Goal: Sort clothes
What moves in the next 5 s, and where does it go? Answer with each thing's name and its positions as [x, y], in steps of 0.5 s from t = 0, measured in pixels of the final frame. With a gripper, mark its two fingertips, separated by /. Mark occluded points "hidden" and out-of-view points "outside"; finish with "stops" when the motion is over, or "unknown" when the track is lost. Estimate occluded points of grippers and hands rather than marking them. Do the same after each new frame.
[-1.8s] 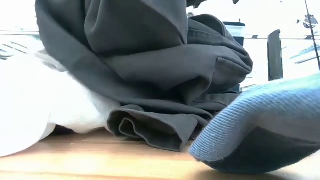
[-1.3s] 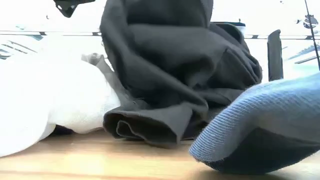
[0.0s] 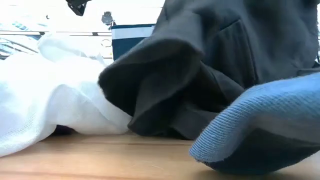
dark grey garment: [215, 65] [227, 80] [230, 80] [227, 78] [232, 78] [238, 78] [236, 76] [229, 77] [217, 82] [215, 82] [223, 80]
light blue ribbed garment: [265, 125] [265, 125] [265, 125] [265, 125] [265, 125] [265, 125] [265, 125] [262, 125] [256, 126] stops
robot's left gripper: outside [132, 4]/outside [139, 8]/outside outside [134, 1]/outside [134, 2]/outside [133, 5]/outside stops
robot's right gripper: outside outside [211, 57]/[210, 60] [187, 60]/[186, 73] [225, 41]/[224, 56] [238, 21]/[217, 30] [221, 47]/[200, 52] [208, 107]/[190, 102] [203, 152]/[185, 144] [204, 152]/[189, 144] [200, 139]/[199, 138]

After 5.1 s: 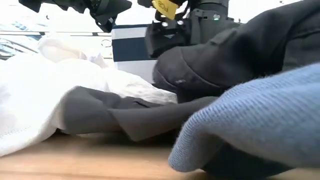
dark grey garment: [225, 80] [240, 50] [248, 40] [242, 35] [216, 22] [195, 12] hidden hidden hidden hidden hidden
robot's left gripper: [132, 5]/outside [132, 10]/outside [133, 14]/outside [133, 15]/[124, 1] [132, 16]/[124, 1] [133, 16]/[124, 2] [133, 16]/[124, 2] [132, 16]/[124, 2] [132, 16]/[124, 1] stops
robot's right gripper: [201, 124]/[200, 124] [211, 54]/[211, 54] [217, 13]/[217, 13] outside outside outside outside [174, 52]/[175, 52] [181, 80]/[181, 80] [184, 61]/[186, 62] [173, 20]/[178, 26]

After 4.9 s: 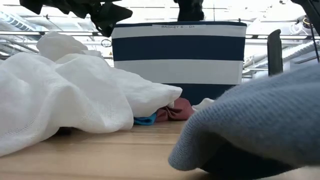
white linen garment: [67, 93] [67, 93] [67, 93] [67, 93] [67, 93] [67, 93] [67, 93] [67, 93] [68, 93] [74, 82] [87, 83]
robot's left gripper: [133, 14]/outside [133, 6]/outside [105, 2]/outside outside [91, 8]/outside [86, 20]/[71, 4] [90, 16]/[73, 2] [90, 11]/outside [90, 11]/outside [90, 11]/outside outside
robot's right gripper: [176, 26]/[180, 31] [163, 3]/[169, 14] outside outside outside/[208, 13] [192, 24]/[184, 41] [159, 36]/[156, 44] [126, 69]/[132, 67] [123, 79]/[128, 76] [131, 61]/[131, 61] outside

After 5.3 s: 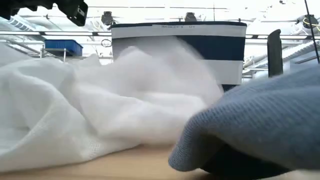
white linen garment: [100, 102] [95, 105] [95, 105] [95, 105] [95, 105] [95, 105] [100, 101] [101, 97] [100, 92] stops
robot's left gripper: outside outside outside outside outside outside outside outside outside outside [115, 7]/outside
robot's right gripper: outside outside [214, 32]/[222, 42] [211, 58]/[227, 69] [208, 74]/[224, 87] [199, 77]/[214, 91] [193, 71]/[194, 72] [142, 8]/[142, 8] outside stops

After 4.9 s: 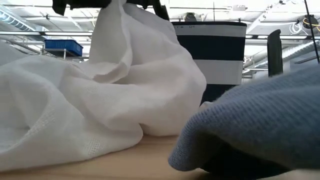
white linen garment: [98, 91] [98, 91] [98, 91] [99, 90] [94, 87] [85, 88] [80, 89] [80, 89] [83, 87] [86, 86] [87, 85]
robot's left gripper: [115, 3]/outside [114, 12]/[123, 5] [117, 20]/[118, 20] outside outside outside outside outside outside [7, 3]/[7, 3] outside
robot's right gripper: outside outside outside outside outside [205, 37]/[195, 42] [173, 57]/[169, 53] [148, 46]/[146, 44] [147, 58]/[147, 58] [157, 42]/[157, 42] [174, 49]/[174, 49]

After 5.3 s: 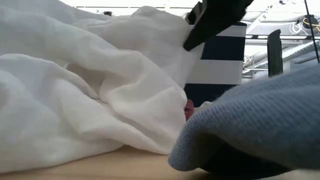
white linen garment: [87, 84] [91, 87] [93, 87] [93, 87] [94, 88] [95, 89] [95, 89] [90, 85] [82, 78] [73, 79] [74, 81]
robot's left gripper: outside outside outside outside outside [101, 18]/[90, 1] [106, 46]/[95, 34] [93, 38]/[92, 38] outside outside outside
robot's right gripper: [186, 53]/[186, 53] [195, 55]/[195, 55] [198, 57]/[198, 57] [198, 57]/[198, 57] [198, 57]/[198, 57] [202, 63]/[202, 63] [201, 63]/[201, 63] [200, 56]/[195, 52] [184, 7]/[186, 20] [191, 37]/[188, 39] [176, 48]/[174, 49]

